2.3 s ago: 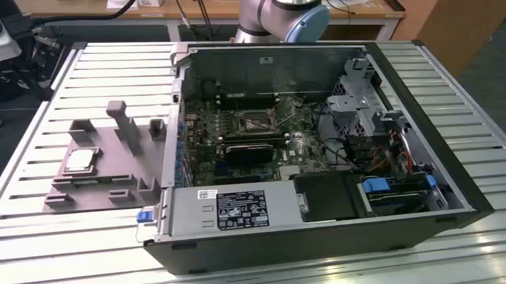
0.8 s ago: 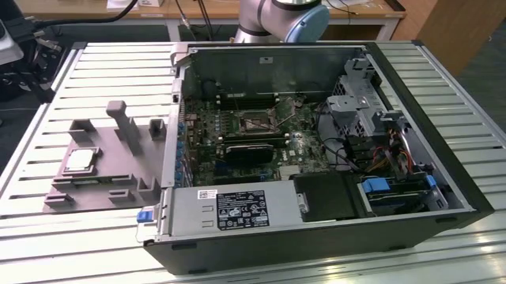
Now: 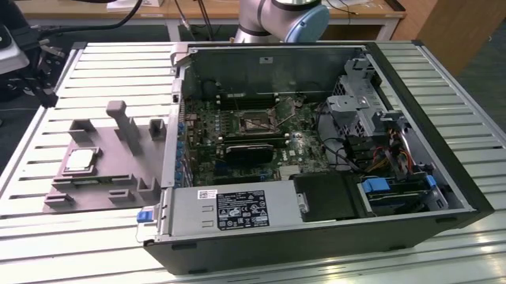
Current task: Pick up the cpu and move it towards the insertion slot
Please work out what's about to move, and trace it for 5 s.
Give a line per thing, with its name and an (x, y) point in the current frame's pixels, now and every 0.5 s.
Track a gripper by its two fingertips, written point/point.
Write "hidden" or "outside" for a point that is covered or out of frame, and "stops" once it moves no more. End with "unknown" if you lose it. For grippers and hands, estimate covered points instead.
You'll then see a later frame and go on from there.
gripper: (56, 105)/(55, 105) (59, 109)/(58, 109) (60, 113)/(60, 113) (61, 117)/(60, 117) (61, 120)/(61, 120) (62, 124)/(62, 124) (63, 129)/(63, 129) (64, 132)/(64, 132) (66, 136)/(66, 136) (68, 140)/(68, 140) (70, 143)/(70, 143)

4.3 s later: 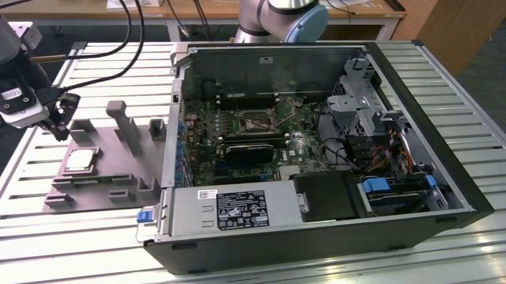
gripper: (68, 138)/(67, 138) (69, 142)/(69, 142) (71, 145)/(71, 145) (73, 148)/(73, 148) (76, 151)/(76, 151) (78, 153)/(77, 153) (79, 155)/(79, 155) (81, 157)/(81, 157) stops

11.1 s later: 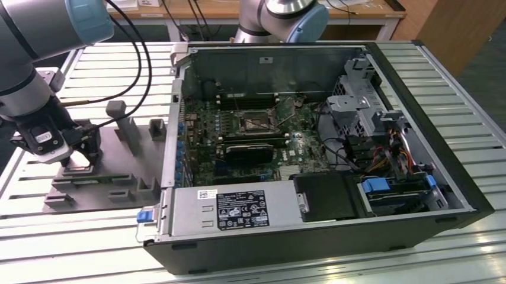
silver square CPU: (80, 159) (80, 159) (80, 159) (80, 159) (80, 159) (80, 159) (79, 159) (78, 158) (77, 156) (75, 154) (72, 151)
gripper: (95, 162)/(72, 163) (95, 162)/(72, 163) (96, 162)/(71, 163) (97, 161)/(70, 163) (96, 161)/(69, 163) (95, 161)/(71, 163) (95, 161)/(71, 163) (94, 160)/(70, 162) (92, 158)/(69, 160) (91, 156)/(67, 158) (89, 154)/(64, 155)

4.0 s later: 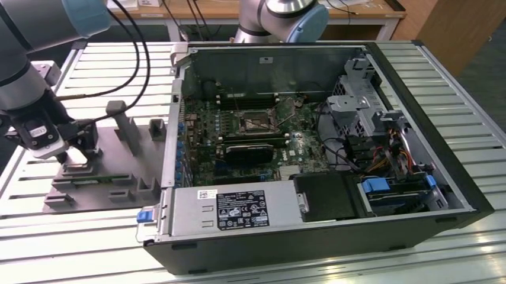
silver square CPU: (77, 156) (75, 154) (72, 151) (70, 148) (67, 145) (64, 143) (62, 140) (59, 137) (57, 134) (55, 131) (52, 128)
gripper: (92, 158)/(69, 160) (91, 156)/(67, 158) (89, 154)/(64, 155) (86, 151)/(62, 152) (84, 148)/(59, 149) (82, 145)/(56, 147) (80, 143)/(54, 144) (78, 140)/(52, 142) (76, 137)/(49, 139) (74, 134)/(46, 136) (71, 131)/(44, 133)

